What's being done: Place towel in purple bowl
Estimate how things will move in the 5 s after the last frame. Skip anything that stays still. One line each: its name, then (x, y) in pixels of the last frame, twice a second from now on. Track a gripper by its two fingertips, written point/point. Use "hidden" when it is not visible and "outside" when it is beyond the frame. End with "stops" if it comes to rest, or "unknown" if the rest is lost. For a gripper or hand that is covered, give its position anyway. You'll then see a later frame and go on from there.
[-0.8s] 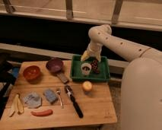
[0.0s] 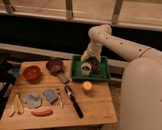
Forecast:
robot's right gripper: (84, 60)/(100, 61) (84, 60)/(100, 61) (84, 60)/(100, 61) (83, 60)/(99, 60) (66, 62)/(82, 59) (54, 67)/(70, 62) (51, 69)/(68, 63) (38, 79)/(54, 73) (32, 83)/(49, 76) (29, 87)/(45, 79) (23, 96)/(38, 87)

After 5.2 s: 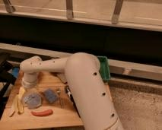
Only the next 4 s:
light blue-gray towel: (33, 100) (32, 101) (31, 100) (34, 90) (41, 75) (49, 65) (50, 64) (52, 63) (53, 63)
robot's right gripper: (22, 98)/(37, 89) (25, 101)/(38, 92) (32, 96)/(36, 94) (35, 85)/(36, 85) (44, 70)/(45, 70) (53, 59)/(54, 59) (54, 60)/(54, 60) (56, 58)/(57, 58) (54, 59)/(62, 59)

